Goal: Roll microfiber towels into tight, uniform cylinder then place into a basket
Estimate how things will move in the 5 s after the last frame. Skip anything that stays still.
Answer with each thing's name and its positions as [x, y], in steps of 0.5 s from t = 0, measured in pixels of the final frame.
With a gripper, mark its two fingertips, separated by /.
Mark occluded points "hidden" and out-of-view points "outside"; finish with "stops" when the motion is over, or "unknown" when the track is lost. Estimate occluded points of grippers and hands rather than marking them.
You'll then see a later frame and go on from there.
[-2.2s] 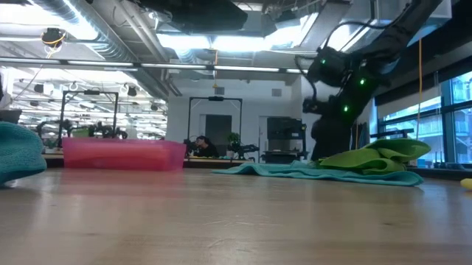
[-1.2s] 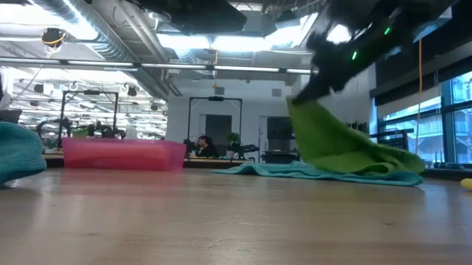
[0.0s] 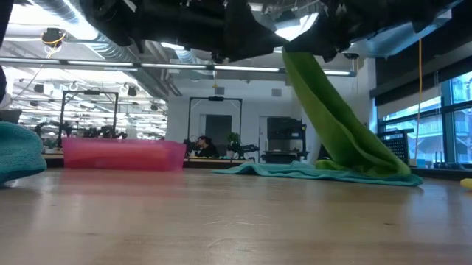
green microfiber towel: [341, 129] [337, 130] [336, 130] [334, 130] [332, 132] [330, 136] [328, 138] [324, 136] [318, 133] [315, 132] [314, 132]
robot's left gripper: [273, 48]/[284, 42] [272, 62]/[285, 57] [271, 65]/[284, 56] [268, 67]/[282, 58] [262, 72]/[277, 68] [253, 74]/[267, 75] [264, 66]/[265, 67] [262, 63]/[262, 63] [253, 46]/[253, 46] stops
robot's right gripper: [285, 45]/[284, 45] [277, 48]/[277, 48] [275, 46]/[276, 46] [272, 42]/[272, 43] [268, 50]/[268, 50] [269, 56]/[269, 56] [269, 58]/[270, 58] [279, 82]/[280, 82] [300, 108]/[303, 106] [329, 139]/[330, 138] [355, 157]/[355, 156]

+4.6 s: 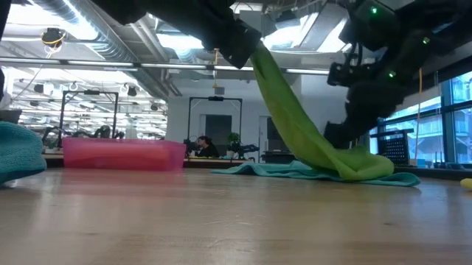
green microfiber towel: [314, 132] [314, 132] [314, 132] [301, 111] [265, 82] [239, 84] [262, 118] [278, 143] [279, 146] [281, 151] [282, 159]
robot's left gripper: [252, 49]/[252, 49] [253, 49]/[253, 49] [253, 49]/[253, 49] [242, 7]/[242, 7] outside outside [201, 1]/[201, 1] [218, 72]/[218, 72] [217, 85]/[217, 85] [212, 100]/[212, 100] [182, 126]/[182, 126]
robot's right gripper: [335, 145]/[336, 144] [352, 157]/[353, 156] [347, 152]/[347, 152] [336, 70]/[336, 70] outside outside [344, 7]/[344, 7] [333, 85]/[333, 85] [341, 98]/[341, 98] [331, 95]/[331, 95] [363, 116]/[363, 116]

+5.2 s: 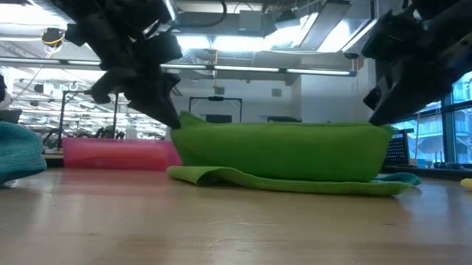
green microfiber towel: [283, 158] [285, 159] [281, 175] [280, 180] [280, 180] [279, 180] [279, 180] [270, 184] [259, 188] [249, 191] [247, 191]
robot's left gripper: [178, 127]/[178, 127] [167, 124]/[167, 124] [176, 123]/[168, 124] [193, 98]/[184, 96] [211, 115]/[209, 117] [214, 135]/[215, 138] [208, 156]/[209, 161] [177, 174]/[175, 179] [147, 180]/[140, 184] [178, 127]/[164, 123] [215, 134]/[208, 135]
robot's right gripper: [376, 119]/[376, 119] [406, 145]/[404, 146] [400, 128]/[382, 137] [351, 91]/[337, 100] [333, 123]/[318, 128] [349, 163]/[338, 164] [404, 198]/[401, 198] [394, 203]/[393, 203] [410, 191]/[409, 191] [344, 167]/[344, 167] [355, 158]/[354, 158]

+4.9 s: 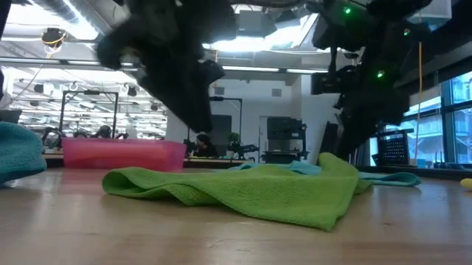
green microfiber towel: [247, 191] [247, 191] [282, 191] [317, 191] [319, 191] stops
robot's left gripper: [210, 131]/[202, 132] [249, 141]/[245, 144] [206, 177]/[202, 180] [209, 156]/[200, 158] [241, 144]/[223, 151] [223, 161]/[189, 182] [234, 184]/[211, 214] [229, 178]/[206, 208] [245, 187]/[219, 222] [238, 201]/[221, 223] [236, 199]/[236, 199]
robot's right gripper: [339, 158]/[339, 158] [350, 153]/[350, 153] [352, 185]/[352, 185] [310, 170]/[310, 170] [309, 168]/[309, 168] [303, 122]/[302, 123] [285, 128]/[285, 129] [254, 177]/[254, 177] [254, 187]/[253, 187] [256, 189]/[255, 190] [268, 160]/[268, 161]

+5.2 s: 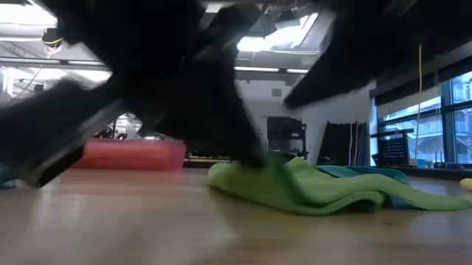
green microfiber towel: [322, 188] [317, 146] [324, 135] [323, 138] [319, 132] [317, 131] [311, 128] [304, 122] [296, 116] [284, 151] [281, 157]
robot's left gripper: [261, 162]/[261, 162] [291, 68]/[291, 68] [292, 63]/[292, 63] [287, 67]/[287, 67] [283, 52]/[283, 52] [276, 56]/[276, 56] [261, 37]/[261, 37] [251, 45]/[251, 45] [202, 39]/[202, 39] [126, 117]/[126, 117] [176, 119]/[176, 119]
robot's right gripper: [288, 101]/[288, 101] [320, 82]/[310, 88] [293, 56]/[299, 59] [299, 29]/[306, 37] [304, 100]/[313, 96] [382, 131]/[378, 125] [416, 139]/[408, 133] [404, 127]/[401, 126] [428, 91]/[428, 91] [459, 117]/[458, 117] [410, 137]/[409, 137]

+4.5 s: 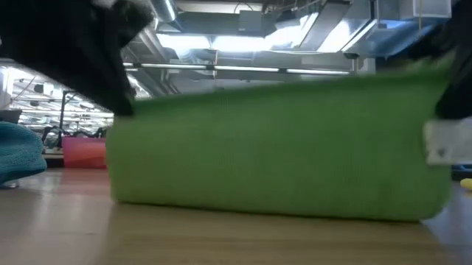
green microfiber towel: [284, 151] [281, 157] [277, 163] [271, 171] [271, 180] stops
robot's left gripper: [126, 117]/[126, 117] [176, 119]/[176, 119] [209, 118]/[209, 118] [214, 143]/[214, 143] [219, 124]/[218, 129] [235, 121]/[235, 124] [233, 143]/[235, 147] [231, 140]/[231, 146] [254, 78]/[253, 80] outside outside
robot's right gripper: [459, 117]/[458, 117] [410, 137]/[409, 137] [366, 153]/[366, 153] [349, 155]/[349, 156] [343, 134]/[345, 136] [326, 129]/[328, 132] [317, 179]/[321, 178] [322, 97]/[321, 100] [341, 59]/[336, 65] outside outside

